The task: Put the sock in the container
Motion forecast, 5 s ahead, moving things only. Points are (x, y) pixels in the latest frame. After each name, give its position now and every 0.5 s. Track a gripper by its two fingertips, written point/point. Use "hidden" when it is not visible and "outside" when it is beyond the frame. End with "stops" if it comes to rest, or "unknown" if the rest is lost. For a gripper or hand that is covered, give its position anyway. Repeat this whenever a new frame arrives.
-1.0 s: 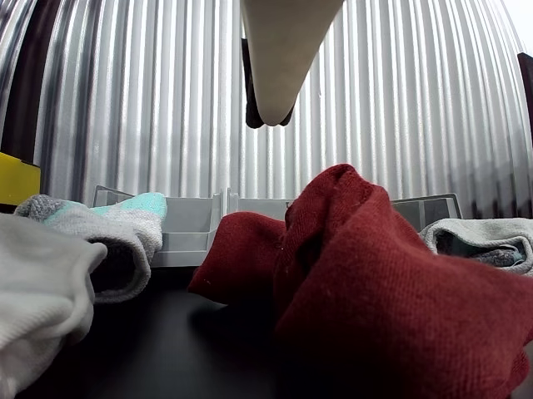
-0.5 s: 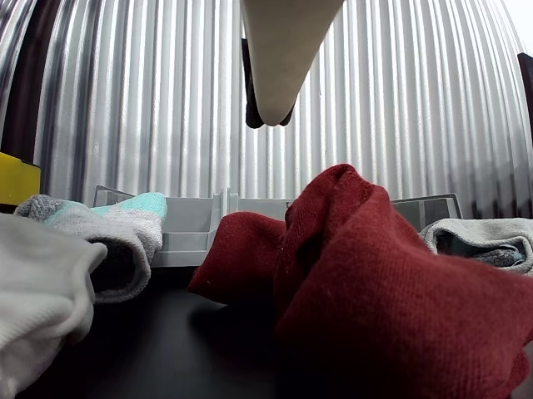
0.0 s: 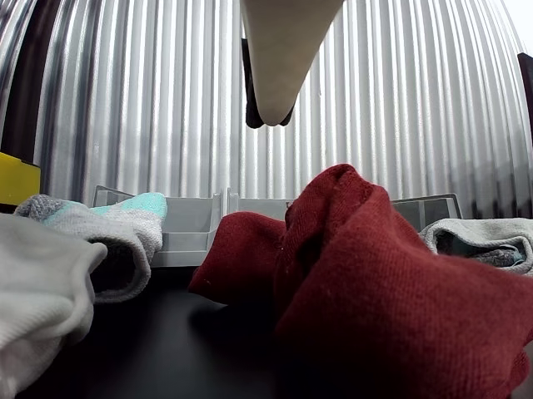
dark red sock: (391, 299) (391, 299) (393, 299) (401, 299) (411, 299) (393, 299) (313, 297) (286, 295) (286, 295) (284, 304) (283, 280)
white robot gripper: (272, 124)/(257, 127) (272, 124)/(257, 127) (272, 124)/(257, 127) (272, 124)/(257, 127) (274, 105)/(257, 109) (280, 13)/(260, 17) (282, 58)/(261, 58) (281, 151)/(252, 154) (284, 171)/(222, 179) (285, 276)/(229, 246) (287, 299)/(256, 262)

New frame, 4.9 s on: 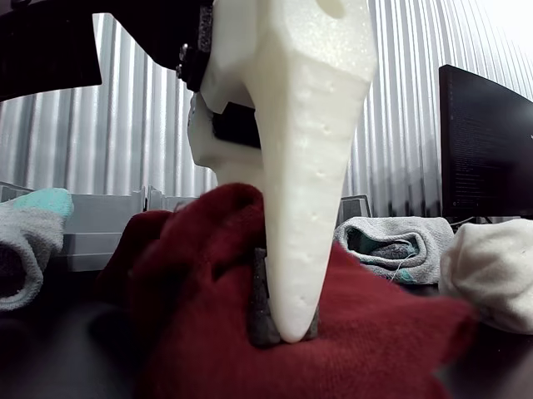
dark red sock: (284, 320) (281, 121) (277, 76) (274, 110) (269, 143) (251, 175) (234, 206) (223, 224) (221, 224) (199, 224) (158, 224)
white robot gripper: (288, 341)/(254, 293) (283, 131)/(265, 137) (276, 83)/(266, 90) (273, 115)/(266, 120) (271, 135)/(265, 138) (271, 107)/(264, 110) (271, 80)/(262, 81) (271, 63)/(261, 64) outside outside outside

